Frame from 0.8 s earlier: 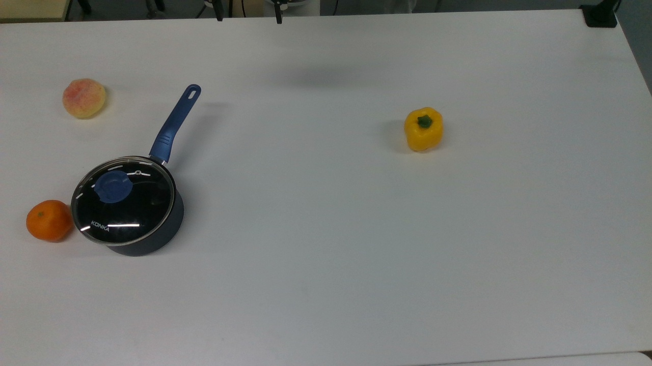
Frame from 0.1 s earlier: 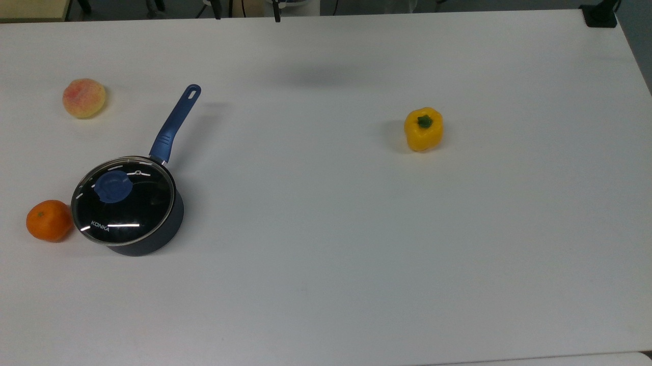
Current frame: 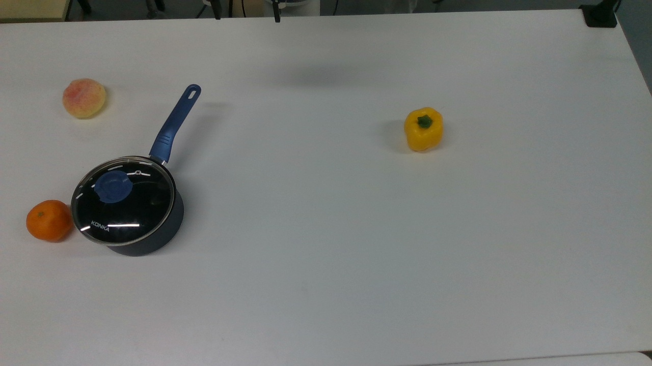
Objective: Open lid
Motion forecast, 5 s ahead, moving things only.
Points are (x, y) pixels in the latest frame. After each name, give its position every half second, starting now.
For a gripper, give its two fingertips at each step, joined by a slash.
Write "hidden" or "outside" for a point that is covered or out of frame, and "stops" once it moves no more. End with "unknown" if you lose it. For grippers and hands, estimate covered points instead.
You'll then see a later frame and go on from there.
glass lid with blue knob: (123, 200) (123, 200) (123, 200) (123, 200) (123, 200) (123, 200) (121, 200) (117, 199) (108, 189) (129, 155) (190, 102)
gripper: (222, 20)/(275, 20) (201, 23)/(255, 26) (134, 58)/(175, 79) (112, 119)/(140, 147) (100, 165)/(124, 194) (105, 185)/(127, 213) (109, 195)/(128, 218) (109, 200)/(124, 217) (99, 196)/(113, 213) (103, 150)/(119, 167) (174, 99)/(199, 110)

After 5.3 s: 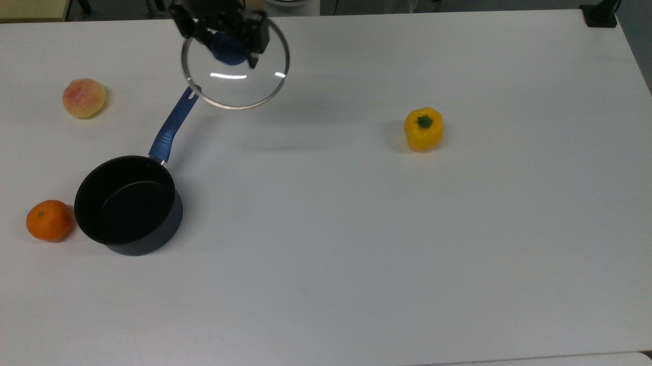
glass lid with blue knob: (235, 62) (274, 50) (287, 79) (284, 102) (286, 114) stops
gripper: (219, 63)/(249, 69) (269, 54)/(298, 48) (284, 85)/(311, 79) (282, 111)/(308, 106) (284, 122)/(310, 118) (287, 126)/(307, 123) (274, 120)/(314, 114) (262, 75)/(309, 73) outside outside outside

